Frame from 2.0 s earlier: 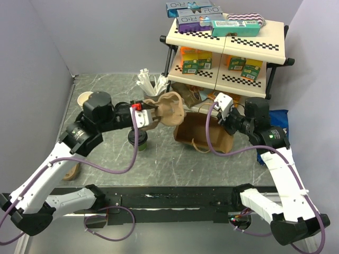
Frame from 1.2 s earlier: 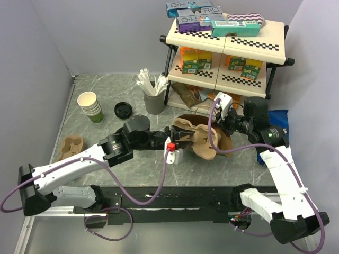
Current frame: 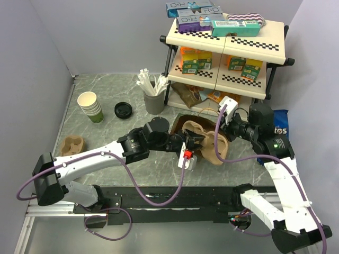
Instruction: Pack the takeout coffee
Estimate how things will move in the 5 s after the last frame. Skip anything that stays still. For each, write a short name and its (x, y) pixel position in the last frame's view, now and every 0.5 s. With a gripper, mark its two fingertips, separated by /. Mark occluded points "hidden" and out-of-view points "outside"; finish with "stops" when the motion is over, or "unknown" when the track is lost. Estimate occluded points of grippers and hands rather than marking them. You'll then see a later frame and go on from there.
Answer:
green paper bag: (200, 137) (202, 140) (203, 139) (203, 138) (204, 137) (204, 136) (203, 136) (203, 139) (203, 141) (201, 145) (200, 148)
robot's left gripper: (204, 139)/(203, 145) (210, 140)/(208, 146) (210, 140)/(208, 147) (202, 136)/(201, 142) (202, 135)/(200, 141) (203, 132)/(200, 138) (202, 139)/(199, 144) (201, 137)/(198, 142) (198, 137)/(195, 142) (193, 142)/(190, 147) (192, 144)/(189, 149)
robot's right gripper: (216, 126)/(216, 126) (218, 131)/(218, 131) (219, 131)/(219, 131) (218, 132)/(218, 132) (218, 132)/(218, 132) (217, 132)/(217, 132) (219, 129)/(219, 129) (217, 131)/(217, 131) (218, 133)/(218, 133) (216, 135)/(216, 135) (212, 142)/(212, 142)

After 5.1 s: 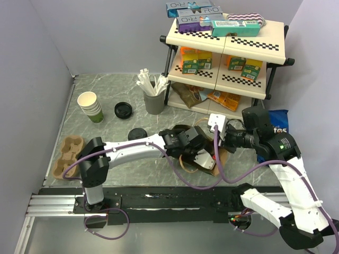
green paper bag: (200, 149) (198, 146) (196, 147) (194, 147) (193, 147) (191, 147) (187, 146) stops
robot's left gripper: (192, 143)/(189, 148) (192, 139)/(190, 144) (190, 142)/(188, 147) (192, 137)/(190, 143) (194, 134)/(193, 139) (192, 135)/(191, 140) (191, 135)/(190, 139) (193, 133)/(191, 138) (192, 133)/(190, 138) (189, 133)/(188, 138) (188, 137)/(187, 142)
robot's right gripper: (212, 141)/(212, 141) (212, 138)/(212, 138) (213, 131)/(213, 131) (207, 140)/(207, 140) (206, 141)/(206, 141) (204, 142)/(204, 142) (203, 148)/(203, 148) (203, 148)/(203, 148) (204, 146)/(204, 146) stops

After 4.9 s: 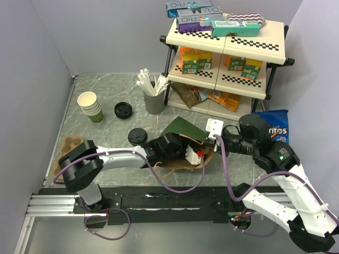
green paper bag: (186, 144) (186, 146) (187, 145) (187, 144) (191, 142) (194, 140) (195, 137) (194, 135) (190, 137) (192, 147) (195, 159)
brown pulp cup carrier: hidden hidden hidden hidden hidden hidden hidden (196, 141) (192, 138) (191, 145) (192, 156)
robot's left gripper: (188, 135)/(188, 140) (189, 138)/(188, 143) (190, 133)/(188, 145) (187, 128)/(186, 144) (183, 129)/(185, 147) (191, 129)/(193, 149) (198, 122)/(203, 142) (202, 106)/(211, 126) (184, 104)/(193, 126) (158, 108)/(169, 128) (158, 120)/(168, 139)
robot's right gripper: (204, 142)/(204, 142) (204, 145)/(204, 145) (205, 148)/(205, 148) (205, 148)/(205, 148) (206, 142)/(206, 142) (211, 134)/(211, 134) (210, 134)/(210, 134) (210, 129)/(210, 129) (209, 129)/(209, 129) (208, 132)/(208, 132) (207, 149)/(207, 149)

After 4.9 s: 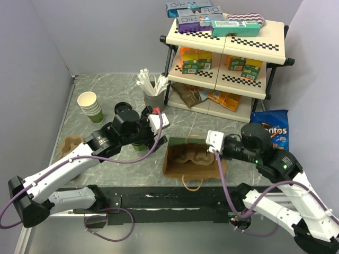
green paper bag: (194, 158) (195, 162) (195, 160) (194, 150) (194, 138) (197, 135) (196, 135) (195, 131) (201, 103) (203, 94) (204, 93)
robot's left gripper: (158, 121)/(167, 140) (158, 118)/(168, 137) (160, 116)/(169, 136) (159, 108)/(169, 127) (167, 111)/(172, 134) (179, 114)/(180, 136) (188, 125)/(187, 139) (192, 128)/(192, 128) (200, 106)/(200, 106) (203, 99)/(203, 99) (203, 99)/(203, 99)
robot's right gripper: (208, 144)/(208, 144) (205, 157)/(205, 157) (207, 143)/(207, 143) (207, 137)/(207, 137) (205, 134)/(214, 118) (207, 136)/(218, 116) (201, 143)/(207, 128) (206, 131)/(206, 131) (215, 110)/(215, 110) (218, 102)/(218, 102) (218, 103)/(218, 103)

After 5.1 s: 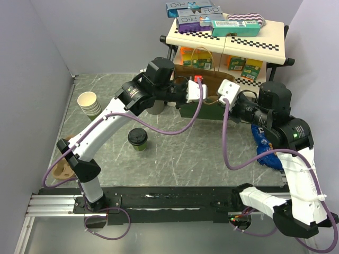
green paper bag: (204, 93) (197, 117) stops
green coffee cup with black lid: (138, 139) (138, 139) (138, 139) (138, 139) (138, 139) (138, 139) (138, 139) (138, 139) (138, 139) (138, 135) (141, 127)
robot's left gripper: (203, 99)/(203, 99) (202, 90)/(203, 114) (186, 80)/(192, 104) (138, 127)/(145, 144) (135, 120)/(139, 137) (138, 122)/(139, 139) (139, 124)/(139, 141) (139, 126)/(139, 143) (139, 128)/(139, 142) (136, 123)/(138, 138) (135, 118)/(139, 133)
robot's right gripper: (218, 104)/(218, 104) (212, 113)/(226, 92) (211, 113)/(226, 92) (207, 127)/(219, 107) (206, 132)/(218, 112) (206, 132)/(218, 112) (206, 133)/(217, 114) (206, 133)/(217, 114) (206, 133)/(217, 113) (209, 114)/(225, 96) (211, 92)/(227, 80)

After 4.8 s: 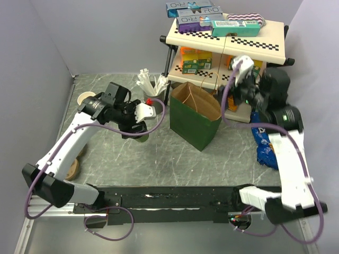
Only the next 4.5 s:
green paper bag: (197, 116) (197, 116) (197, 116) (197, 116) (188, 126) (189, 131) (189, 130) (188, 133) (188, 136) (188, 138)
brown pulp cup carrier: hidden hidden hidden hidden (190, 130) (190, 138) (190, 135) (190, 134) (190, 137) (190, 138)
green coffee cup with black lid: (139, 132) (142, 122) (148, 107) (153, 92) (166, 97) (174, 115) (180, 123) (180, 129) (177, 134) (175, 137)
robot's left gripper: (135, 119)/(138, 135) (136, 110)/(141, 126) (136, 88)/(143, 106) (139, 81)/(148, 99) (153, 86)/(160, 106) (160, 105)/(164, 126) (169, 109)/(172, 129) (176, 122)/(177, 141) (179, 126)/(179, 144) (174, 132)/(172, 148)
robot's right gripper: (214, 94)/(231, 80) (208, 96)/(223, 85) (209, 102)/(216, 96) (212, 101)/(212, 101) (199, 115)/(199, 115) (200, 117)/(200, 117) (198, 111)/(198, 111) (197, 118)/(197, 118) (200, 115)/(200, 115) (197, 125)/(197, 125)

